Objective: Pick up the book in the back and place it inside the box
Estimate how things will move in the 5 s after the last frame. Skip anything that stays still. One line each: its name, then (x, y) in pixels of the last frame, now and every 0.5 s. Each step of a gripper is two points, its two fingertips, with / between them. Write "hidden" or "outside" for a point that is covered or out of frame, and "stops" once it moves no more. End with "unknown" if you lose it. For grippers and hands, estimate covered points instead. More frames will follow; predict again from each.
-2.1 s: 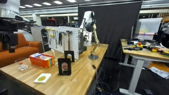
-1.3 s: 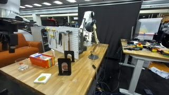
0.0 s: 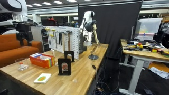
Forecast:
gripper: (30, 46)/(23, 45) (31, 45)/(24, 45) (38, 41)/(30, 41) (46, 43)/(38, 44) (48, 43)/(40, 44) (50, 43)/(42, 44) (56, 44)/(48, 45) (55, 46)/(48, 47) (55, 49)/(48, 50) (56, 51)/(49, 52) (53, 52)/(49, 52)

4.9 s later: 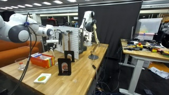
small white book: (53, 53) (53, 53) (53, 50) (53, 47) (52, 44) (49, 42) (46, 41) (44, 40) (44, 39) (42, 39) (39, 38)
gripper: (53, 51)/(49, 52) (53, 52)/(52, 52) (53, 49)/(52, 50) (53, 46)/(52, 46) (53, 43)/(52, 44) (50, 39)/(49, 39) (46, 39)/(45, 39) (44, 38)/(43, 38) (43, 37)/(42, 37) (43, 38)/(42, 38) (39, 35)/(38, 35)

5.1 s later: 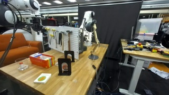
small white book: (39, 37) (36, 37) (36, 45) (37, 52) (39, 54) (41, 55) stops
gripper: (39, 34)/(38, 35) (36, 35)/(35, 35) (36, 43)/(35, 43) (37, 50)/(36, 51) (39, 51)/(38, 51) (42, 51)/(39, 51) (45, 48)/(39, 48) (45, 45)/(38, 46) (44, 45)/(38, 46) (45, 47)/(39, 47) (47, 52)/(41, 52)

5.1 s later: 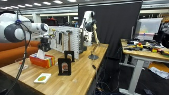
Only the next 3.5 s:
small white book: (41, 54) (41, 54) (41, 54) (44, 54) (45, 53) (45, 52) (46, 51) (47, 52)
red box with rainbow stripes: (42, 60) (42, 60) (42, 60) (44, 60) (44, 60) (45, 59) (47, 58) (47, 57)
gripper: (46, 52)/(41, 53) (45, 54)/(42, 54) (44, 55)/(43, 55) (46, 54)/(45, 55) (47, 52)/(46, 53) (47, 52)/(46, 53) (48, 51)/(47, 51) (49, 50)/(48, 50)

